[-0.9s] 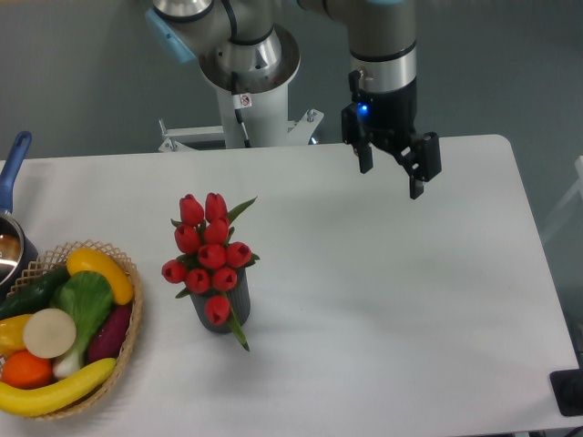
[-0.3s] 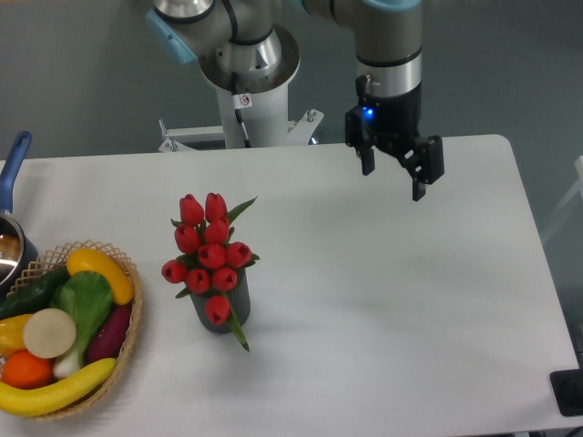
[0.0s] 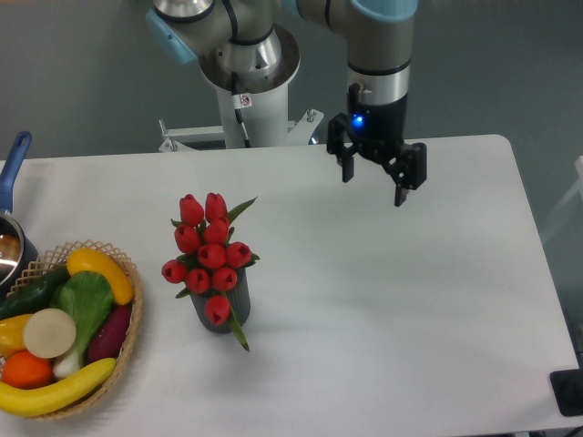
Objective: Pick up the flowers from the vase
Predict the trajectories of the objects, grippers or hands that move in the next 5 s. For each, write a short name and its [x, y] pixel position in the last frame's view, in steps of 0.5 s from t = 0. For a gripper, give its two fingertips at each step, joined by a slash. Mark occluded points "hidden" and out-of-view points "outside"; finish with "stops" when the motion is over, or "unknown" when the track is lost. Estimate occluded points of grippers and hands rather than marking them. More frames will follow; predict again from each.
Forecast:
red tulip bouquet: [210, 257] [210, 257] [210, 257] [210, 257] [210, 257] [210, 257] [210, 257] [210, 257] [209, 257] [205, 255] [195, 251]
gripper: [395, 202]/[346, 181] [361, 197]/[314, 176] [298, 198]/[252, 171] [265, 197]/[221, 165] [268, 218]/[226, 184] [278, 238]/[237, 203] [271, 266]/[230, 228] [247, 274]/[209, 234] [231, 275]/[195, 233] [223, 278]/[189, 237] [208, 271]/[194, 254]

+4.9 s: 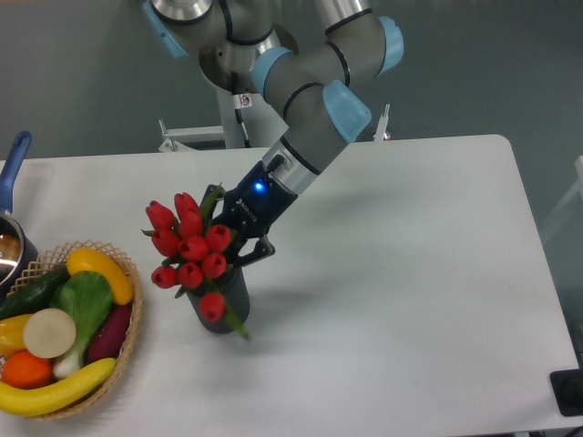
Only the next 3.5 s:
red tulip bouquet: [194, 251] [200, 251] [204, 241] [201, 217] [211, 200] [224, 186] [236, 168] [297, 167]
gripper: [209, 272]/[193, 253] [209, 269]/[198, 255] [210, 263]/[198, 250] [200, 238]/[186, 224] [203, 226]/[187, 212] [219, 218]/[201, 204] [225, 200]/[205, 185] [278, 203]/[257, 189]

